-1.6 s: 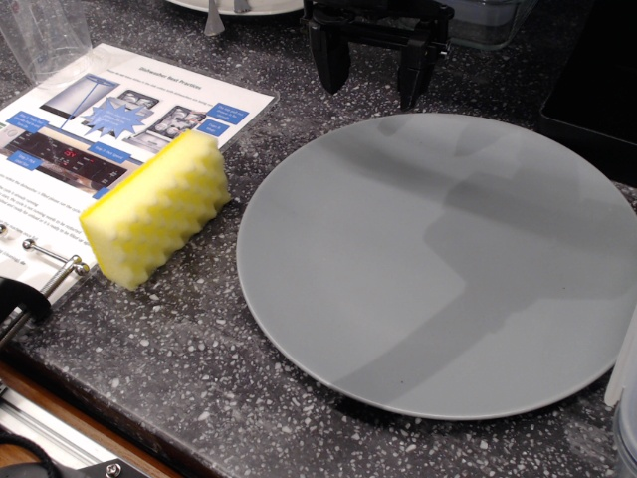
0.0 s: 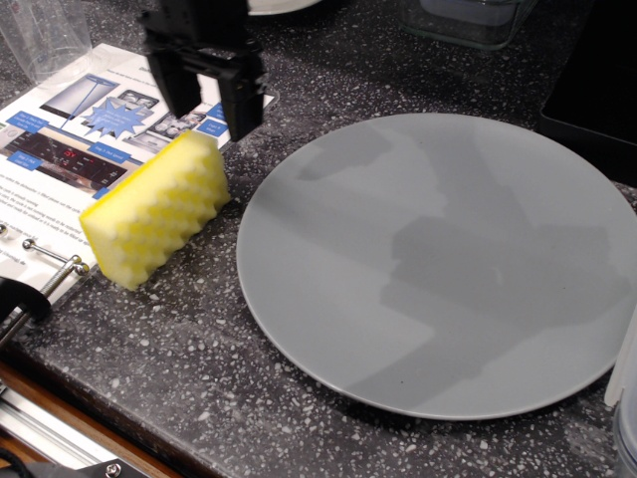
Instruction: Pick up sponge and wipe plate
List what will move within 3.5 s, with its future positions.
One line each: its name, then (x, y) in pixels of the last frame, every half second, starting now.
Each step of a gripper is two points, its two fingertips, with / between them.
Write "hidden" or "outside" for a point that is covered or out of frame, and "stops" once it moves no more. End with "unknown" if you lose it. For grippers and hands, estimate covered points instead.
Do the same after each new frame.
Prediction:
yellow sponge: (156, 209) (157, 209) (159, 211) (196, 180) (266, 201) (317, 222) (365, 233) (406, 242)
black robot gripper: (180, 117)/(237, 141) (162, 137)/(213, 161) (169, 141)/(196, 156) (203, 107)/(226, 115) (270, 123)/(291, 128) (324, 147)/(344, 151) (386, 167)/(408, 172) (440, 184)/(464, 188)

